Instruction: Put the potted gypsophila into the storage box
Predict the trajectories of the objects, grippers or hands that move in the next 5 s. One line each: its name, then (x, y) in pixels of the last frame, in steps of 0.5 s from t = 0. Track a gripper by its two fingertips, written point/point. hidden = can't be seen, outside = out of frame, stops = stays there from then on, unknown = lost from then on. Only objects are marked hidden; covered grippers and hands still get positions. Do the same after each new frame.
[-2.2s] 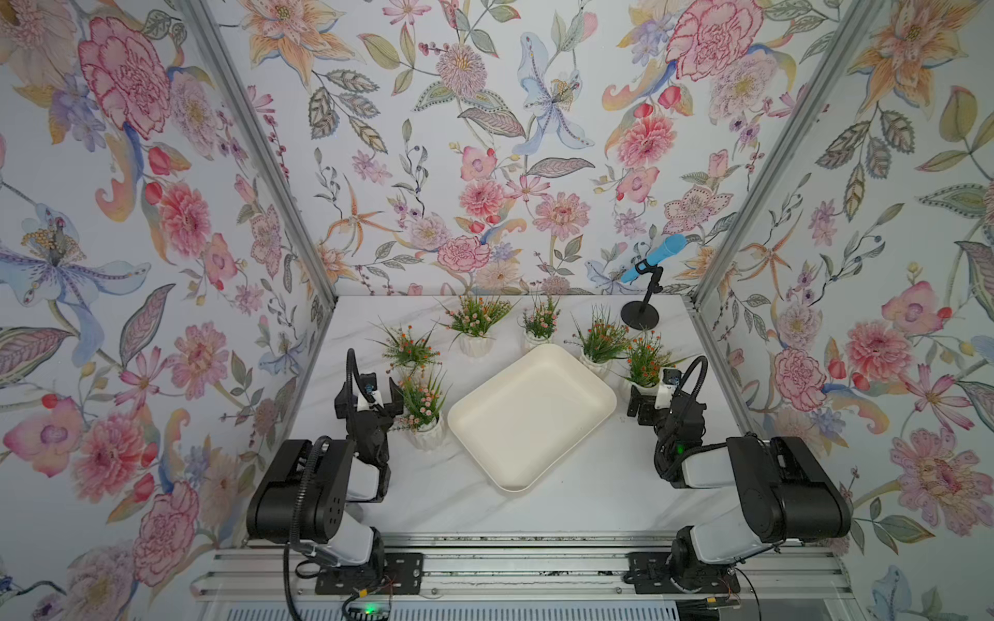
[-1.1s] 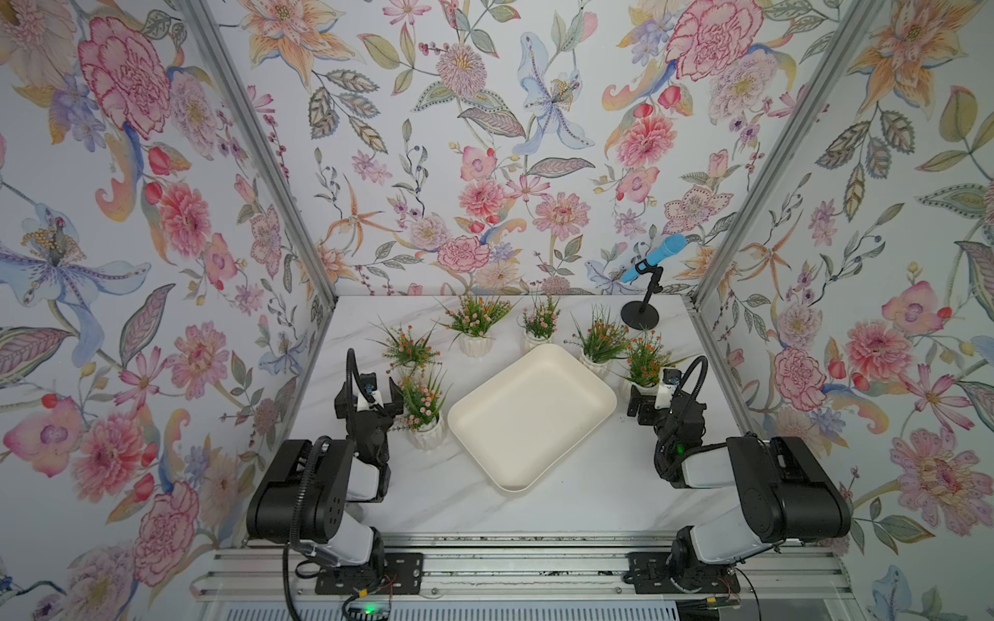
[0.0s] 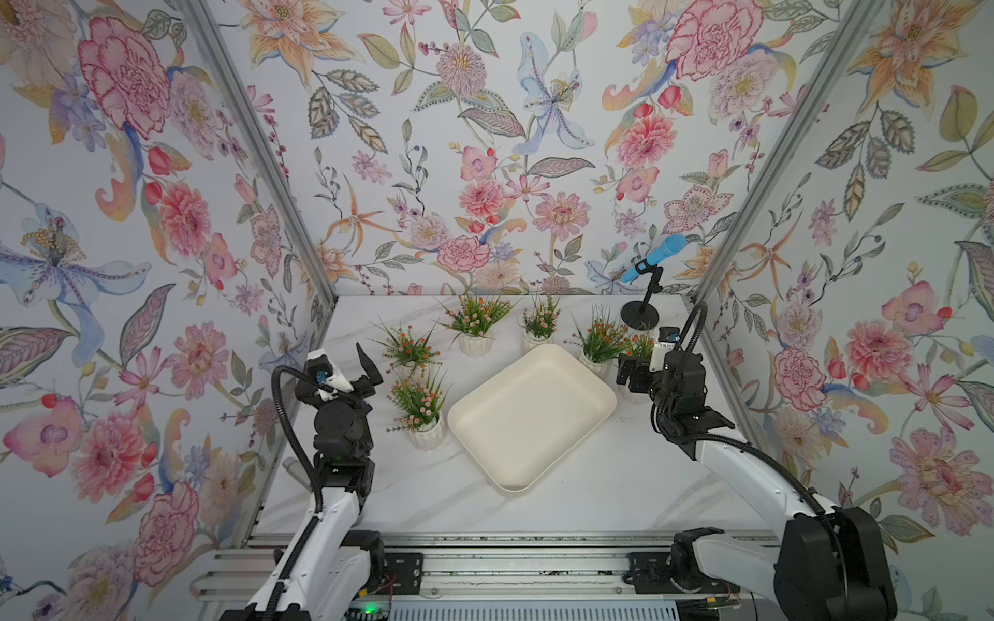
potted orange gypsophila: (645, 369) (645, 369) (645, 369) (645, 369) (645, 369) (645, 369) (645, 369) (643, 369) (643, 360) (607, 345) (554, 343)
robot's left gripper: (317, 361)/(360, 343) (369, 329)/(401, 308) (457, 319)/(482, 310) (497, 288)/(526, 285) (517, 290)/(546, 291) (508, 304)/(545, 313) (500, 313)/(537, 318) (495, 311)/(533, 315) (495, 309)/(534, 314) (506, 308)/(543, 316) (477, 316)/(517, 322)
robot's right gripper: (620, 356)/(660, 359) (589, 335)/(624, 347) (538, 330)/(568, 340) (617, 331)/(651, 355) (691, 381)/(721, 416) (661, 393)/(686, 419) (651, 380)/(669, 400) (649, 380)/(658, 388) (659, 385)/(661, 387) (642, 351)/(645, 353) (559, 351)/(562, 351)

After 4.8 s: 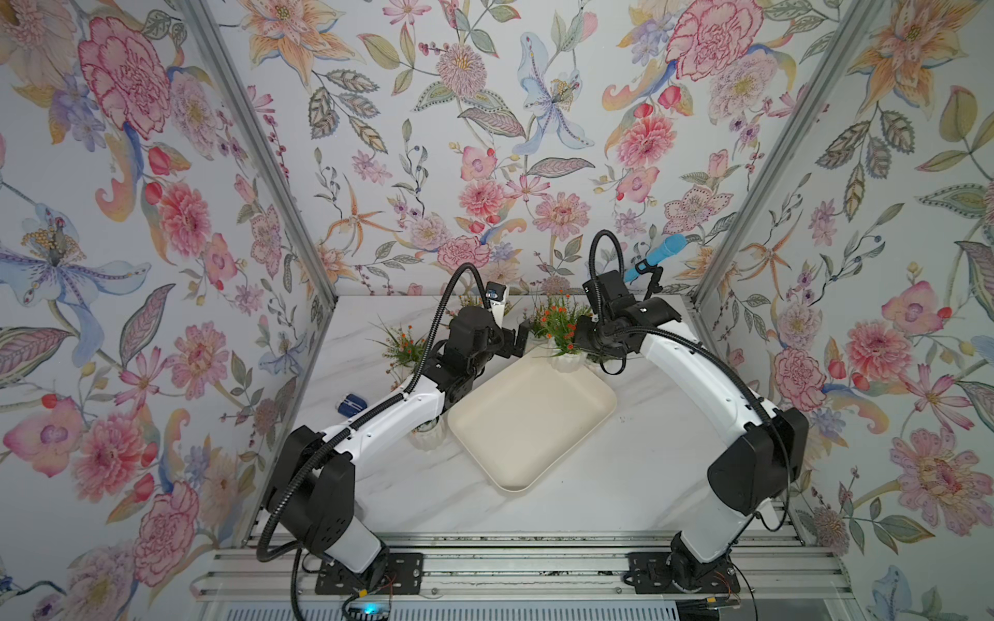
potted orange gypsophila: (565, 338) (537, 351) (540, 356) stops
potted red gypsophila: (599, 345) (599, 345) (599, 345) (599, 345) (599, 345) (599, 345) (599, 345) (599, 345) (602, 346) (606, 342) (590, 369)
robot's left gripper: (493, 312)/(531, 319) (464, 326)/(505, 329) (462, 326)/(503, 328) (478, 316)/(518, 321) (534, 288)/(569, 303) (547, 304)/(582, 321) (525, 305)/(563, 319) (512, 308)/(552, 319) (506, 311)/(546, 321) (509, 307)/(549, 319) (486, 301)/(524, 306)
robot's right gripper: (583, 342)/(586, 343) (555, 359)/(557, 360) (554, 357)/(562, 358) (568, 321)/(590, 327) (651, 362)/(674, 377) (630, 371)/(644, 385) (609, 357)/(620, 367) (605, 356)/(611, 361) (611, 361)/(614, 362) (632, 345)/(635, 346) (604, 377)/(607, 378)

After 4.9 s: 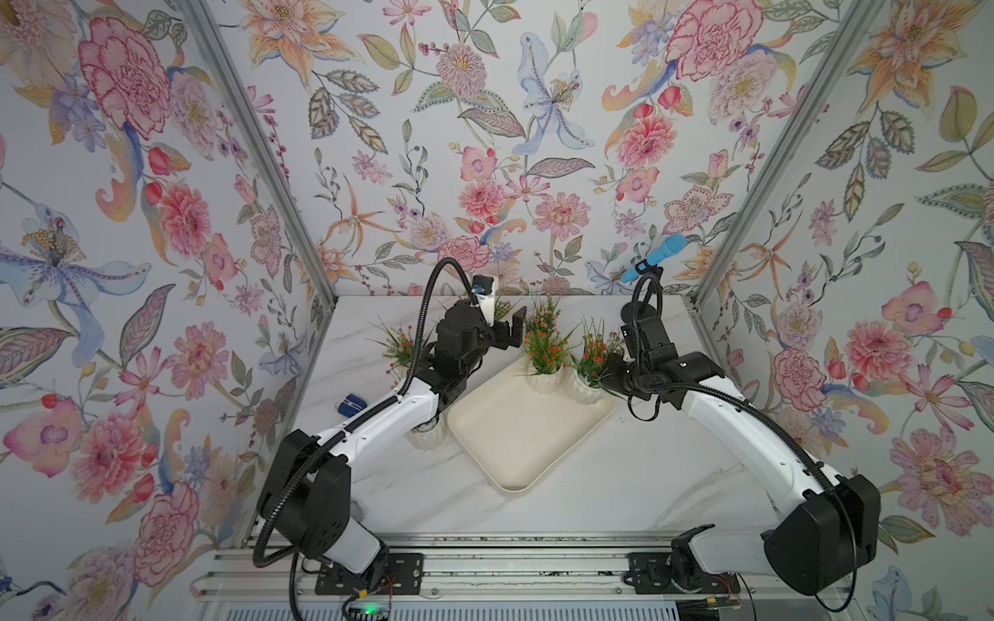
cream storage box: (531, 418) (531, 418) (531, 418) (531, 418) (531, 418) (531, 418) (531, 418) (534, 397) (562, 394) stops
potted orange gypsophila: (545, 360) (545, 360) (545, 360) (545, 360) (545, 360) (545, 360) (545, 360) (568, 356) (602, 358) stops
potted red gypsophila: (592, 368) (581, 378) (577, 384) (578, 386) (578, 387) (578, 387) (578, 387) (584, 388) (610, 397) (618, 401) (618, 401)
robot's left gripper: (490, 301)/(528, 306) (481, 312)/(518, 316) (472, 316)/(510, 318) (469, 318)/(506, 318) (465, 317)/(503, 316) (453, 318)/(492, 315) (453, 321)/(492, 317) (453, 322)/(493, 318) (465, 324)/(503, 320) (493, 320)/(527, 317) (506, 334)/(535, 333)
robot's right gripper: (606, 376)/(609, 377) (594, 387)/(597, 388) (590, 392)/(594, 393) (587, 387)/(603, 392) (621, 349)/(642, 357) (584, 362)/(602, 363) (570, 364)/(584, 363) (592, 375)/(595, 375) (633, 390)/(636, 390) (632, 353)/(659, 357) (632, 305)/(673, 315)

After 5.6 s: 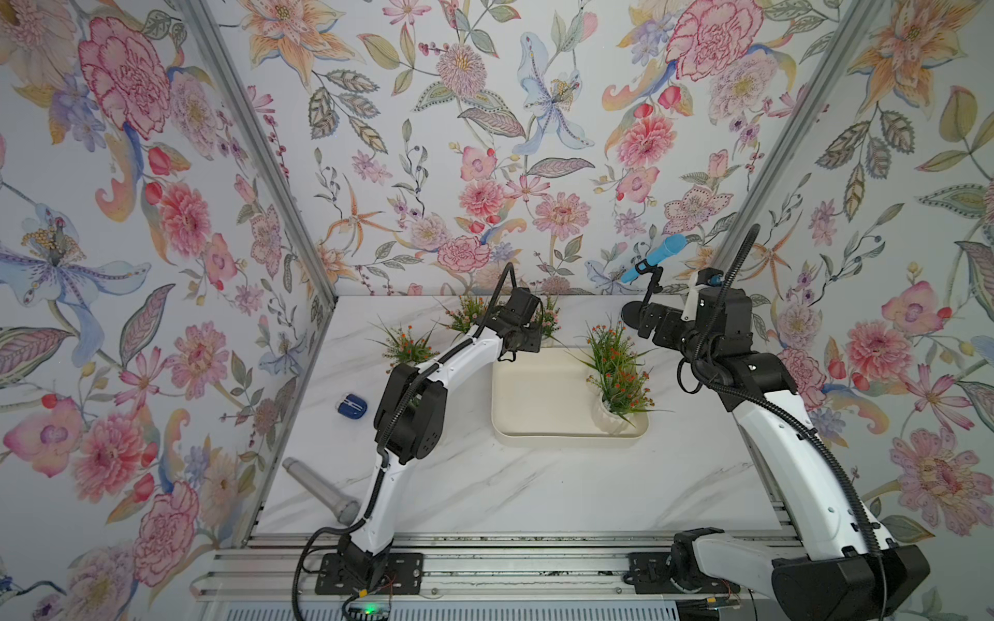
potted pink gypsophila: (540, 324) (540, 324) (540, 324) (540, 324) (540, 324) (540, 323) (539, 317) (537, 321) (548, 329) (564, 340) (572, 356)
robot's left gripper: (517, 336)/(539, 335) (511, 332)/(529, 330) (515, 327)/(531, 325) (514, 326)/(525, 324) (520, 326)/(526, 326) (524, 326)/(528, 325) (524, 315)/(527, 314) (524, 319)/(527, 318) (537, 332)/(540, 331) (552, 347)/(555, 346) (559, 360)/(561, 359)
robot's right gripper: (643, 311)/(687, 322) (645, 333)/(689, 345) (641, 349)/(684, 360) (641, 354)/(685, 364) (638, 356)/(682, 365) (635, 355)/(679, 364) (614, 335)/(653, 339) (579, 332)/(612, 329) (570, 333)/(601, 326) (589, 345)/(625, 334) (598, 361)/(636, 352)

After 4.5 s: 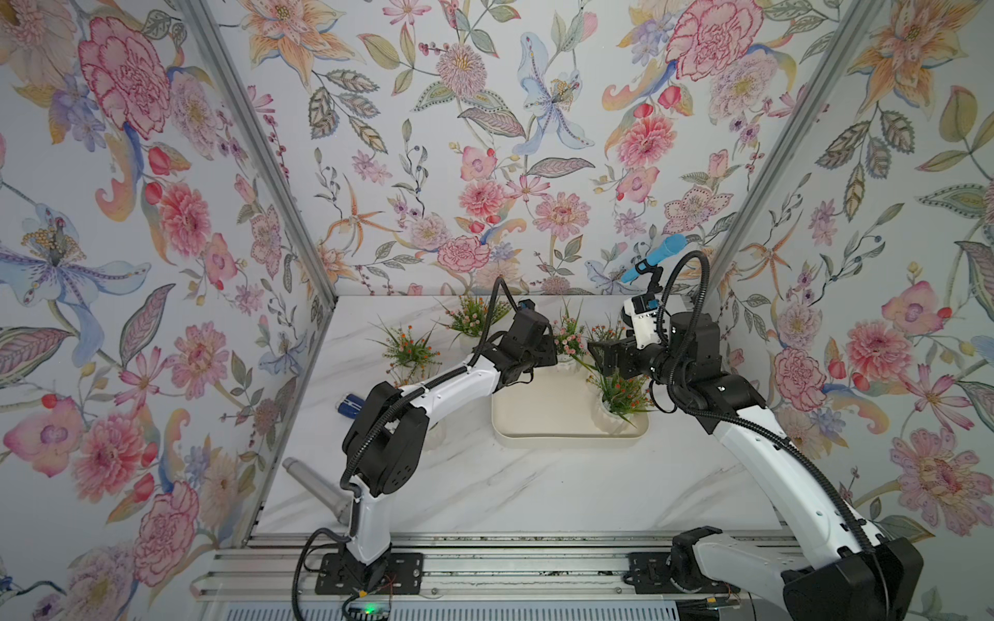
potted pink gypsophila: (564, 340) (572, 356) stops
robot's left gripper: (552, 347)/(555, 346) (559, 360)/(561, 359) (560, 363)/(563, 362) (557, 358)/(570, 354) (538, 335)/(555, 330) (489, 352)/(506, 345) (471, 356)/(485, 348) (464, 348)/(476, 339) (462, 337)/(472, 328) (466, 331)/(475, 324) (464, 329)/(473, 323)
robot's right gripper: (589, 345)/(625, 334) (598, 361)/(636, 352) (597, 361)/(635, 352) (597, 361)/(636, 352) (594, 360)/(633, 350) (542, 364)/(576, 344) (499, 373)/(528, 348) (504, 351)/(535, 324) stops

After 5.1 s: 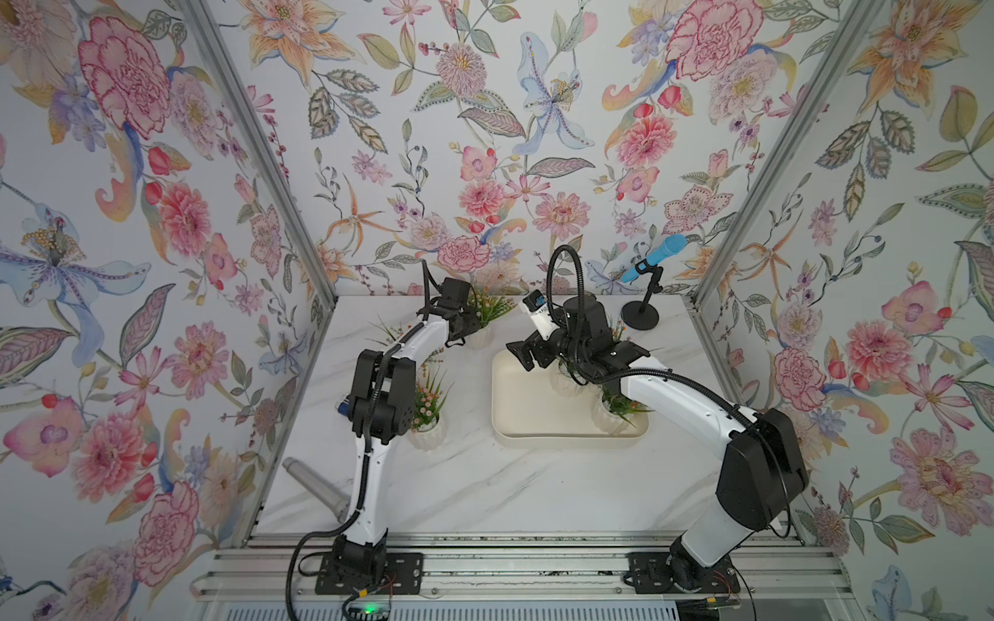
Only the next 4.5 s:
bushy potted peach gypsophila: (480, 318) (481, 317) (482, 317) (484, 320) (485, 316) (498, 310) (522, 341) (542, 373) (564, 386) (582, 391)
robot's left gripper: (464, 327)/(473, 322) (466, 322)/(471, 319) (468, 323)/(473, 320) (470, 320)/(473, 318) (471, 327)/(474, 326) (480, 308)/(483, 307) (508, 353)/(511, 351) (524, 384)/(527, 383) (553, 394)/(556, 393) (568, 393)/(573, 392)
robot's right gripper: (507, 345)/(536, 320) (507, 345)/(536, 319) (508, 345)/(536, 319) (511, 342)/(540, 317) (536, 334)/(570, 312) (557, 339)/(594, 319) (582, 335)/(623, 319) (588, 338)/(630, 323) (593, 339)/(635, 325) (596, 339)/(638, 326)

